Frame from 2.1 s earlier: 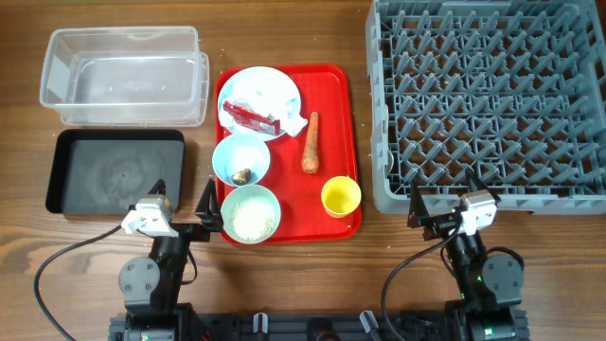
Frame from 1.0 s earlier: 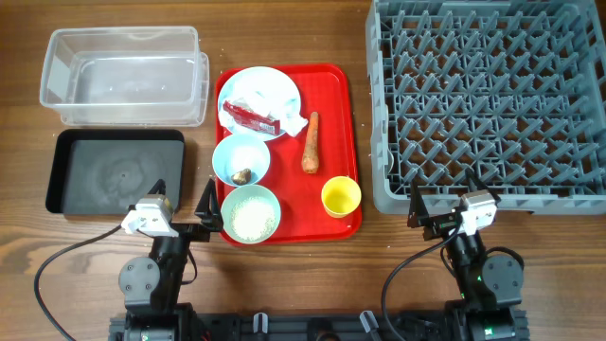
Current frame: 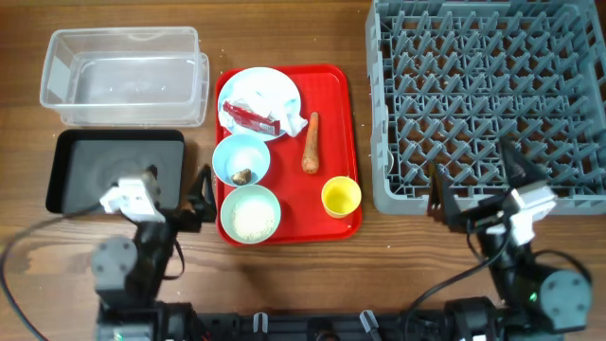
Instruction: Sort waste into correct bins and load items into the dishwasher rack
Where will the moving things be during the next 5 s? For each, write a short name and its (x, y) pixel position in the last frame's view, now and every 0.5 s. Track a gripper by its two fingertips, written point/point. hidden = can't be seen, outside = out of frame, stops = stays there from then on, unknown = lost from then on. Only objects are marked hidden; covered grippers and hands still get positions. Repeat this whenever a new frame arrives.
crumpled white napkin: (264, 110) (264, 110) (264, 110) (266, 111) (271, 116) (244, 74) (155, 76) (151, 75) stops
red wrapper: (252, 118) (252, 118) (252, 118) (253, 119) (254, 117) hidden (138, 92) stops
light blue bowl: (241, 159) (241, 159) (241, 159) (241, 159) (241, 159) (241, 159) (241, 159) (241, 159) (241, 159) (244, 154) (216, 149)
brown food scrap: (241, 176) (241, 176) (241, 176) (241, 176) (241, 176) (241, 176) (241, 176) (241, 176) (241, 176) (244, 171) (214, 163)
robot's left gripper: (157, 165)/(207, 166) (162, 106)/(209, 91) (194, 75)/(237, 47) (236, 118)/(269, 93) (255, 112)/(255, 112) (210, 53)/(210, 53) (121, 89)/(147, 56) (145, 82)/(185, 61) (255, 146)/(290, 151) (269, 163)/(269, 163) (270, 135)/(270, 135)
robot's right gripper: (433, 158)/(498, 135) (406, 97)/(460, 80) (395, 109)/(443, 95) (395, 116)/(442, 104) (393, 119)/(440, 108) (393, 118)/(440, 107) (389, 117)/(435, 109) stops

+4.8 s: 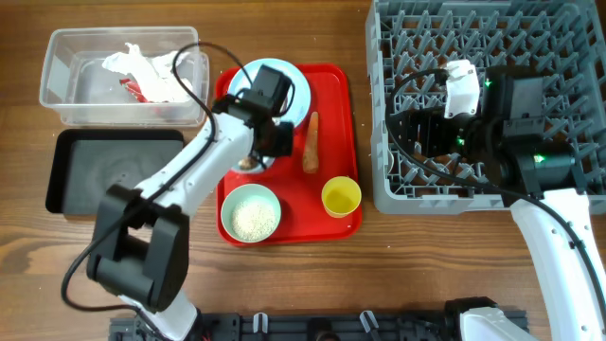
light blue bowl: (248, 147) (168, 153) (134, 142) (175, 135) (226, 150) (246, 156) stops
brown food scrap: (247, 163) (165, 164) (123, 172) (116, 177) stops
mint green bowl: (251, 214) (251, 214) (251, 214) (251, 214) (251, 214) (251, 214) (251, 214) (263, 196) (181, 161) (135, 142) (130, 133)
white rice: (253, 219) (253, 219) (253, 219) (253, 219) (253, 219) (253, 219) (253, 219) (264, 204) (180, 166) (134, 168) (139, 174)
robot's left gripper: (277, 146)/(277, 146) (182, 139)/(182, 139) (122, 125)/(122, 125) (197, 111)/(197, 111) (275, 155)/(275, 155) (257, 161)/(281, 164) (273, 218)/(289, 220) (293, 200)/(293, 200) (205, 144)/(206, 144) (133, 128)/(133, 128) (110, 118)/(110, 118)

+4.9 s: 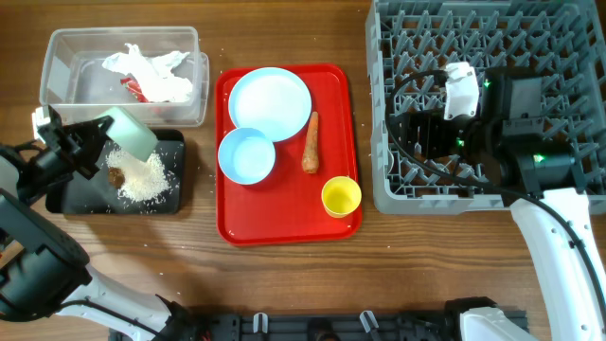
mint green bowl: (128, 133) (138, 135) (192, 174) (245, 212) stops
orange carrot: (311, 144) (311, 144) (311, 144) (311, 144) (311, 144) (311, 144) (314, 146) (236, 107) (142, 150) (111, 184) (116, 195)
robot's left gripper: (111, 119)/(111, 119) (117, 119)/(117, 119) (243, 169)/(243, 169) (269, 214)/(269, 214) (275, 191)/(303, 190) (296, 137)/(325, 142) (315, 151)/(323, 153) (279, 110)/(289, 110) (88, 164)/(92, 155) (120, 196)/(123, 182) (128, 152)/(142, 130)

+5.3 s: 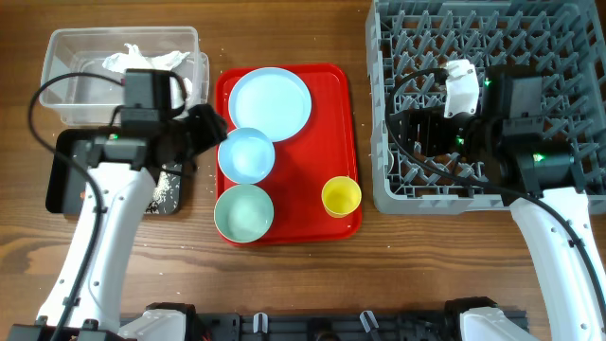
yellow cup: (341, 196) (341, 196) (343, 205) (341, 202) (327, 165) (304, 102) (309, 106) (376, 90) (449, 155) (441, 159) (437, 161)
robot's left gripper: (196, 136)/(221, 123) (306, 156)/(330, 158) (313, 179)/(327, 181) (315, 196)/(326, 201) (307, 153)/(307, 153) (295, 109)/(295, 109) (303, 113)/(303, 113) (280, 128)/(301, 117) (239, 141)/(273, 130) (236, 141)/(271, 130) (235, 142)/(268, 133)
robot's right gripper: (389, 121)/(434, 113) (389, 122)/(434, 114) (390, 121)/(435, 114) (390, 121)/(436, 114) (380, 118)/(421, 108) (338, 127)/(351, 91) (324, 120)/(326, 97) (381, 85)/(400, 80) (443, 148)/(475, 151) (431, 153)/(468, 156) (402, 119)/(441, 120)

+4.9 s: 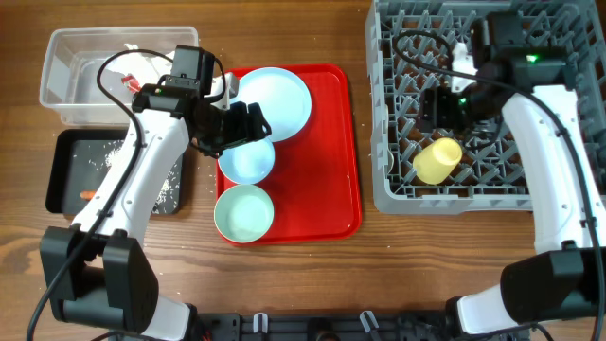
light blue bowl: (246, 155) (246, 155) (250, 148) (268, 115) hidden hidden (424, 59) (403, 93) stops
mint green bowl: (244, 213) (244, 213) (244, 213) (244, 213) (244, 213) (244, 213) (244, 213) (244, 213) (244, 213) (270, 184) (296, 155)
robot's left gripper: (235, 141)/(270, 131) (184, 147)/(214, 125) (159, 155)/(193, 122) stops
robot's right gripper: (415, 122)/(454, 125) (286, 116)/(316, 109) (270, 149)/(278, 148) (326, 90)/(327, 90) (471, 11)/(472, 11) (429, 37)/(429, 36) (415, 57)/(426, 43) (347, 79)/(378, 50) (251, 196)/(274, 187) (264, 201)/(265, 201) (316, 159)/(317, 159)

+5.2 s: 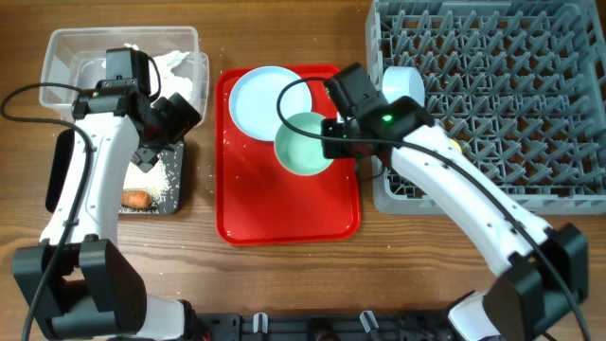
light blue plate: (270, 103) (270, 103) (270, 103) (270, 103) (270, 103) (270, 103) (270, 103) (270, 105) (270, 110) (270, 115) (271, 127)
mint green bowl: (306, 144) hidden hidden (462, 5) (448, 10) (437, 23) (422, 42) stops
robot's right gripper: (336, 141)/(336, 141) (435, 98)/(435, 98) (523, 21)/(524, 21) (467, 1)/(467, 1) (471, 6)/(472, 6) (425, 19)/(446, 7) (393, 17)/outside (343, 64)/(382, 40) (295, 102)/(316, 104) (305, 126)/(309, 127) (322, 123)/(323, 123)

